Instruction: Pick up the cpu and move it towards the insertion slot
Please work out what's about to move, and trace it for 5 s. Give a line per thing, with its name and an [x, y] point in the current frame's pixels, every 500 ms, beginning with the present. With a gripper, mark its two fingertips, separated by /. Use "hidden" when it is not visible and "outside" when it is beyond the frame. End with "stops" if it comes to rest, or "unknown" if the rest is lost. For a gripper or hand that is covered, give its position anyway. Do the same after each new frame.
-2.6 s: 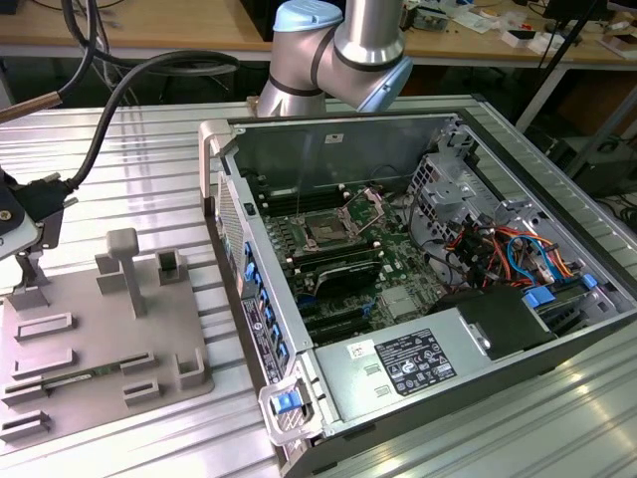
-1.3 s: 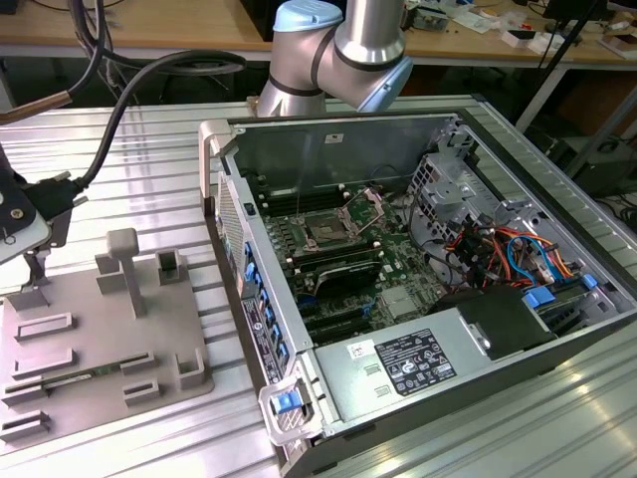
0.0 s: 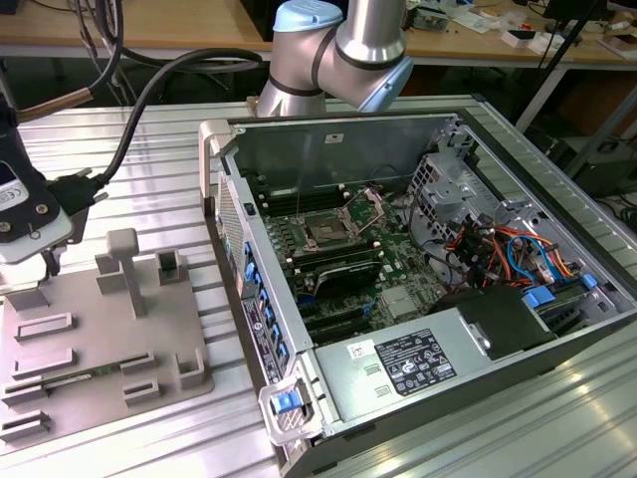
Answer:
square silver CPU: [20, 271] [29, 269] [37, 268] [44, 266] [40, 258] [38, 253] [29, 240] [30, 233] [34, 228] [41, 225] [47, 223]
gripper: [56, 267]/outside [65, 265]/[7, 275] [76, 263]/[20, 272] [80, 262]/[23, 271] [78, 257]/[20, 266] [74, 249]/[15, 258] [69, 238]/[8, 246] [65, 228]/[2, 236] [75, 226]/[13, 234] [87, 224]/[26, 232] [94, 223]/[34, 231]

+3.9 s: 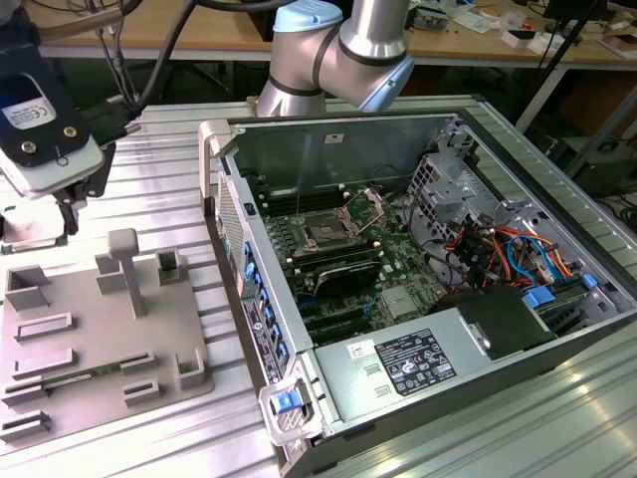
square silver CPU: [33, 228] [39, 226] [46, 224] [52, 221] [59, 219] [76, 216] [94, 214] [112, 211] [129, 209] [145, 207] [165, 205]
gripper: [73, 226]/[10, 234] [84, 225]/[23, 233] [94, 223]/[33, 231] [95, 221]/[34, 229] [96, 217]/[35, 225] [111, 215]/[51, 222] [126, 213]/[69, 220] [142, 210]/[86, 217] [159, 208]/[104, 215] [175, 206]/[122, 212] [191, 203]/[139, 210]

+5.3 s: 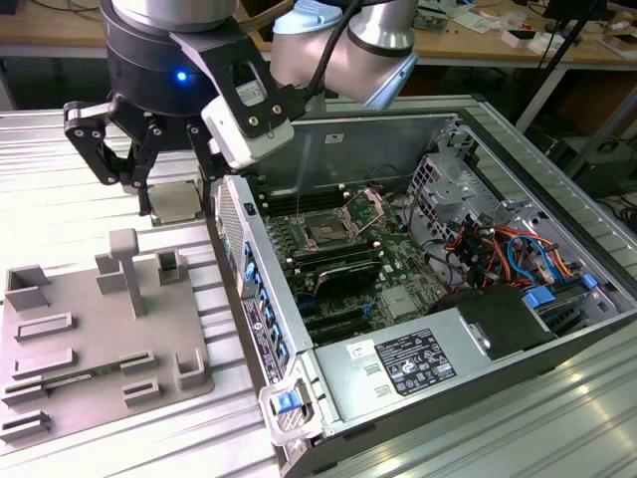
square silver CPU: [176, 203] [193, 201] [210, 199] [226, 196] [243, 194] [259, 192] [272, 191] [285, 190] [297, 189] [308, 186] [317, 182]
gripper: [200, 202]/[150, 208] [215, 200]/[166, 206] [234, 197]/[187, 202] [248, 195]/[202, 200] [263, 193]/[219, 198] [277, 191]/[234, 196] [289, 189]/[247, 194] [302, 187]/[261, 192] [312, 186]/[273, 190] [323, 184]/[284, 188] [333, 180]/[296, 184]

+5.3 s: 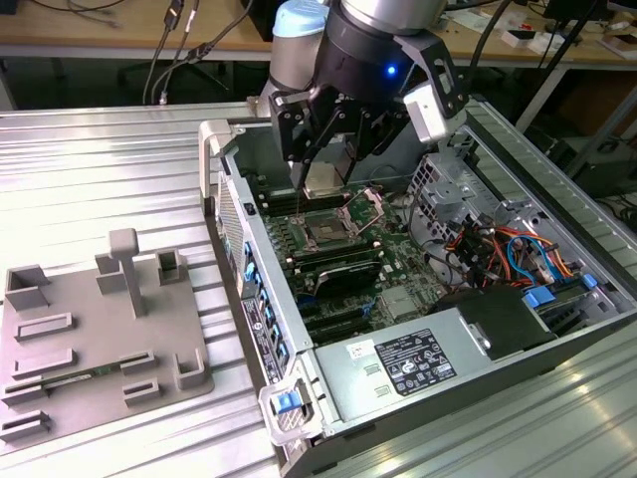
square silver CPU: [323, 180] [334, 176] [345, 172] [350, 168] [354, 164] [359, 161] [359, 158] [357, 155] [354, 152] [351, 146] [348, 138]
gripper: [339, 177]/[302, 181] [348, 173]/[312, 177] [357, 169]/[322, 172] [364, 165]/[330, 168] [370, 162]/[336, 165] [372, 159]/[339, 162] [370, 155]/[337, 158] [369, 154]/[336, 156] [367, 152]/[334, 153] [363, 146]/[331, 147] [359, 139]/[327, 139]

